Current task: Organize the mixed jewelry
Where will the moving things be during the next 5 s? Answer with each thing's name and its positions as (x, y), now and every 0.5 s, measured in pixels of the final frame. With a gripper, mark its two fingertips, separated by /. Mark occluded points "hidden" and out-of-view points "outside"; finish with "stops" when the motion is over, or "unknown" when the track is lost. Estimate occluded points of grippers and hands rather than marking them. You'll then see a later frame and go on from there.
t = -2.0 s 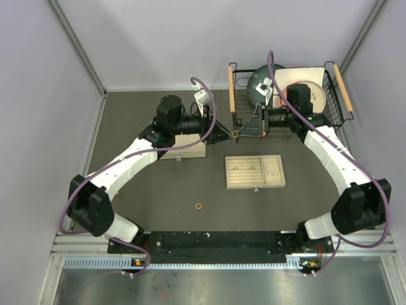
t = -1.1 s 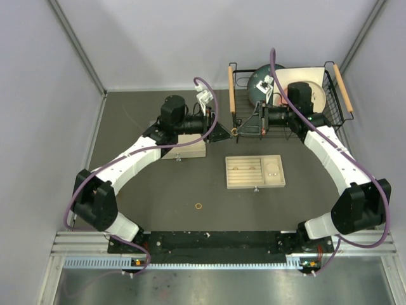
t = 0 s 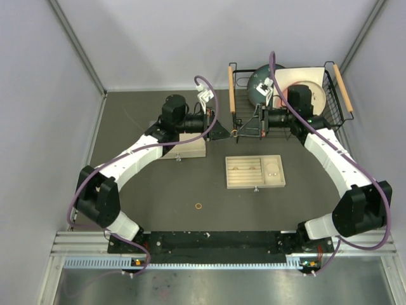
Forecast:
robot's left gripper: (234, 135)/(234, 136) (234, 134)/(235, 134) (229, 137)/(229, 137) (235, 163)/(235, 163) (231, 168)/(231, 169) (234, 172)/(234, 172) stops
robot's right gripper: (236, 133)/(236, 133) (235, 136)/(237, 134) (256, 125)/(259, 124) (279, 133)/(283, 132) (284, 142)/(288, 141) stops

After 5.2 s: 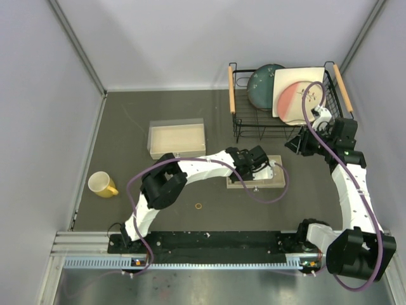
gold ring: (199, 206) (199, 206) (199, 206) (199, 206) (199, 206) (199, 206) (198, 206) (197, 205) (202, 195) hidden hidden
robot's left gripper: (234, 174)/(234, 175) (235, 166)/(235, 172) (207, 175)/(209, 182) (192, 195)/(195, 200) (195, 199)/(198, 205) (196, 201)/(199, 206) (196, 202)/(199, 206) (196, 202)/(198, 204) (197, 202)/(197, 202) (218, 160)/(218, 160) (224, 134)/(224, 134)
robot's right gripper: (286, 144)/(290, 144) (287, 144)/(290, 143) (287, 144)/(292, 144) (286, 147)/(292, 146) (288, 148)/(293, 147) (288, 149)/(293, 148) (288, 149)/(293, 148) (287, 149)/(293, 148) (287, 149)/(292, 148) (277, 148)/(282, 148) (245, 140)/(248, 138)

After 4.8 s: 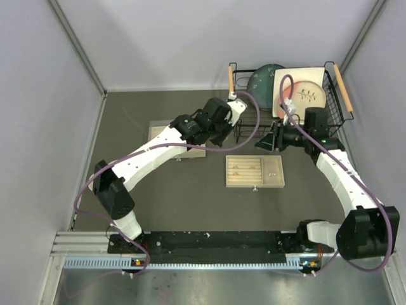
robot's left gripper: (223, 137)/(223, 137) (225, 132)/(225, 132) (226, 131)/(226, 131) (226, 130)/(226, 130) (226, 129)/(226, 129) (226, 129)/(226, 129) (218, 124)/(227, 129) (222, 138)/(226, 144) (226, 132)/(229, 138) stops
robot's right gripper: (254, 144)/(258, 143) (234, 132)/(237, 130) (229, 129)/(232, 128) (228, 129)/(230, 128) (227, 130)/(228, 130) (228, 130)/(228, 130) (232, 135)/(232, 135) (232, 130)/(232, 130) stops

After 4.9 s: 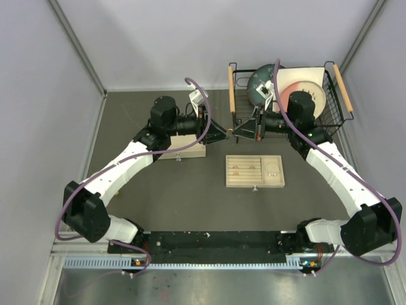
robot's left gripper: (228, 132)/(230, 136) (229, 133)/(230, 134) (230, 132)/(230, 132) (225, 133)/(225, 133) (242, 154)/(242, 154) (241, 167)/(241, 167) (248, 168)/(248, 168) (251, 171)/(251, 171) stops
robot's right gripper: (231, 131)/(231, 131) (231, 132)/(231, 132) (230, 134)/(232, 132) (254, 120)/(258, 117) (288, 131)/(293, 131) (306, 137)/(311, 138) stops

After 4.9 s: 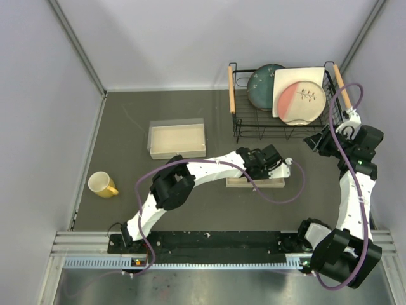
beige jewelry drawer tray: (255, 172) (255, 172) (255, 172) (255, 173) (255, 173) (255, 173) (255, 173) (255, 173) (255, 173) (256, 171) (241, 173)
robot's left gripper: (252, 173)/(252, 173) (252, 174)/(252, 174) (252, 174)/(252, 174) (251, 169)/(252, 177) (250, 161)/(252, 170) (210, 134)/(216, 142) (180, 126)/(191, 134) (166, 122)/(178, 127) (161, 122)/(173, 126) (157, 120)/(168, 123) (156, 105)/(168, 106)
robot's right gripper: (305, 139)/(309, 140) (306, 139)/(310, 140) (306, 139)/(310, 140) (305, 139)/(310, 141) (304, 143)/(310, 144) (287, 157)/(296, 151) (270, 183)/(277, 171) (268, 192)/(270, 182) (265, 189)/(268, 180) (264, 187)/(265, 184) (256, 190)/(256, 190)

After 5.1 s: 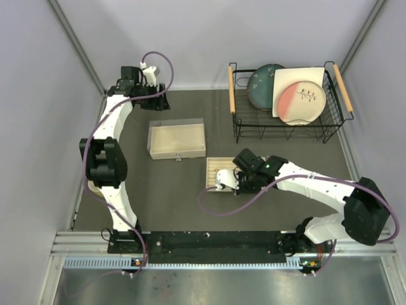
beige jewelry drawer tray: (235, 174) (210, 173) (189, 173) (178, 178) (170, 177) (169, 178) (167, 177) (167, 176) (167, 176) (168, 174) (169, 172)
beige jewelry box with clear lid: (177, 139) (177, 141) (176, 143) (172, 146) stops
robot's left gripper: (158, 107)/(169, 108) (166, 119)/(176, 119) (179, 121)/(188, 123) (180, 125)/(189, 126) (178, 124)/(187, 125) (174, 121)/(183, 122) (172, 119)/(181, 121) (171, 119)/(180, 121) (171, 120)/(180, 121) (172, 121)/(181, 123) (174, 123)/(183, 125)
robot's right gripper: (247, 189)/(247, 189) (212, 186)/(212, 186) (202, 186)/(202, 186) (189, 194)/(189, 194) (181, 193)/(181, 193) (179, 194)/(179, 194) (177, 192)/(177, 192) (177, 191)/(177, 191) (177, 191)/(177, 191) (178, 187)/(178, 187) (179, 186)/(179, 186)

